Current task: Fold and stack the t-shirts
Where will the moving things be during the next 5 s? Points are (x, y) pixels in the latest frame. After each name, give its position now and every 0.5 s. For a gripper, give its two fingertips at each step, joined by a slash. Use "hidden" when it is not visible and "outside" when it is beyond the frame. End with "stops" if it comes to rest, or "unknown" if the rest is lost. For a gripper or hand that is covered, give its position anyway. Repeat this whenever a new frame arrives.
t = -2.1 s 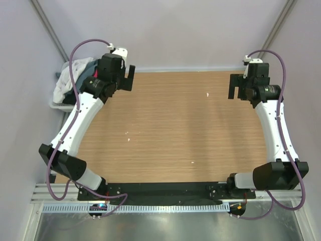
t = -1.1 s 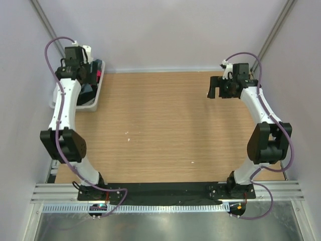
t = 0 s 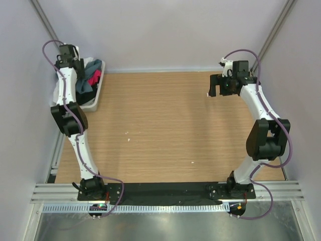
white t-shirt: (70, 78) (70, 78) (70, 78) (70, 78) (70, 78) (79, 72) (124, 70) (170, 116) (173, 134) stops
robot's left gripper: (71, 78)/(81, 78) (68, 76)/(79, 75) (68, 72)/(80, 70) (75, 79)/(78, 79) (73, 75)/(76, 75) (76, 73)/(77, 73) (102, 27)/(104, 28) (114, 106)/(126, 105) (115, 117)/(126, 117) (107, 118)/(119, 118) (102, 117)/(115, 116)
robot's right gripper: (209, 94)/(224, 92) (209, 96)/(224, 94) (207, 96)/(222, 94) (206, 100)/(221, 97) (206, 100)/(221, 97) (207, 100)/(222, 97) (214, 88)/(231, 84) (208, 90)/(223, 85) (179, 133)/(185, 120) (173, 153)/(171, 139) (173, 154)/(170, 140)

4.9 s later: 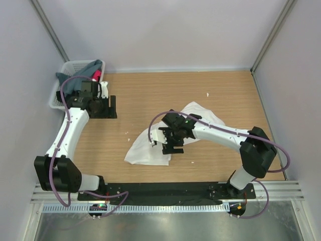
white t-shirt: (173, 134) (173, 134) (173, 134) (186, 125) (192, 120) (192, 119) (192, 119) (193, 119) (194, 119) (182, 114) (189, 103)
robot's left gripper: (103, 117)/(116, 116) (100, 117)/(114, 116) (99, 116)/(112, 115) (106, 112)/(118, 111) (107, 112)/(120, 111) (102, 112)/(115, 112) (101, 113)/(115, 113) (99, 114)/(113, 112) (100, 112)/(113, 111) (122, 112)/(133, 114) (148, 114)/(158, 122)
robot's right gripper: (173, 153)/(170, 139) (171, 152)/(170, 144) (169, 131)/(169, 131) (222, 98)/(224, 96) (182, 123)/(185, 110) (176, 147)/(177, 134) (175, 147)/(175, 135) (173, 132)/(173, 131) (173, 109)/(173, 108) (182, 62)/(182, 62) (213, 54)/(213, 54)

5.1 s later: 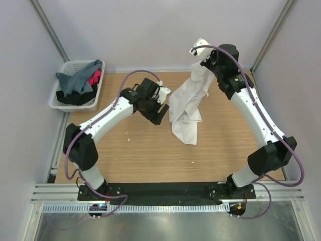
white t-shirt: (190, 102) (193, 107) (193, 107) (193, 107) (193, 107) (187, 97) (201, 98) (183, 126) (176, 121) (177, 115) (177, 115)
robot's left gripper: (150, 115)/(160, 123) (166, 112)/(173, 117) (169, 110)/(175, 114) (171, 114)/(173, 116) (170, 116)/(171, 116) (150, 76)/(150, 77) (127, 74)/(128, 74) (133, 82)/(133, 83) (141, 88)/(142, 89) (126, 82)/(138, 90) (129, 113)/(138, 118)
robot's right gripper: (214, 56)/(214, 56) (216, 65)/(216, 65) (218, 67)/(218, 67) (218, 67)/(218, 67) (221, 68)/(221, 68) (233, 61)/(233, 61) (274, 62)/(274, 62) (236, 73)/(236, 73) (214, 84)/(214, 84) (209, 73)/(221, 70) (198, 101)/(208, 101)

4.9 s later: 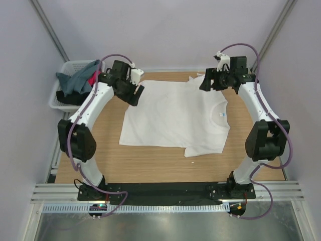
white t-shirt: (177, 115) (177, 115) (178, 117) (180, 124) (181, 126) (180, 122) stops
robot's left gripper: (126, 98)/(137, 104) (131, 126)/(139, 129) (132, 135)/(140, 137) (134, 138)/(142, 142) (130, 91)/(140, 95) (132, 100)/(141, 104) (132, 101)/(141, 105) (133, 104)/(142, 107) (134, 105)/(143, 109) (134, 105)/(143, 108) (123, 91)/(132, 94)
robot's right gripper: (200, 88)/(211, 87) (197, 116)/(207, 118) (199, 124)/(210, 127) (204, 130)/(215, 134) (212, 81)/(221, 80) (199, 83)/(207, 78) (194, 74)/(202, 69) (184, 76)/(192, 70) (186, 77)/(193, 71) (191, 78)/(196, 75) (195, 69)/(196, 68)

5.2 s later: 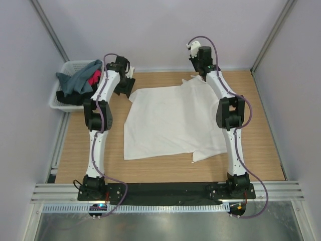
white t-shirt: (180, 119) (180, 119) (180, 119) (180, 119) (180, 119) (180, 119) (180, 119) (180, 119) (177, 96) (181, 78) (199, 85)
robot's left gripper: (121, 95)/(129, 97) (127, 95)/(133, 97) (131, 97)/(132, 98) (132, 98)/(132, 98) (132, 99)/(132, 99) (132, 99)/(132, 99) (132, 100)/(133, 100) (132, 97)/(132, 97) (126, 77)/(127, 77) (116, 60)/(117, 60) (101, 66)/(101, 66)
robot's right gripper: (196, 64)/(197, 64) (195, 69)/(199, 67) (193, 71)/(201, 66) (189, 76)/(196, 71) (190, 75)/(196, 71) (191, 74)/(196, 70) (194, 76)/(196, 75) (197, 64)/(198, 64) (207, 37)/(207, 37) (235, 21)/(235, 21) (279, 35)/(279, 35)

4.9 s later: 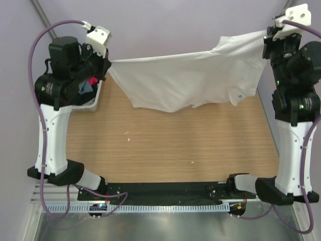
white t-shirt: (196, 75) (209, 116) (181, 145) (176, 155) (179, 129) (180, 117) (199, 85) (199, 118) (189, 140) (186, 127) (186, 116)
robot's left gripper: (110, 63)/(110, 63) (75, 82)/(75, 82) (89, 91)/(89, 91) (119, 113)/(119, 113) (129, 100)/(129, 100) (131, 83)/(131, 83) (122, 64)/(123, 64) (101, 74)/(101, 74) (122, 88)/(122, 89) (135, 91)/(135, 92) (135, 89)/(135, 89)
robot's right gripper: (270, 26)/(270, 26) outside (302, 78)/(302, 78) (226, 98)/(226, 98) (220, 75)/(220, 75) (226, 73)/(226, 73) (265, 56)/(265, 56) (304, 82)/(304, 82) (254, 72)/(254, 72) (223, 69)/(223, 69) (217, 72)/(217, 72)

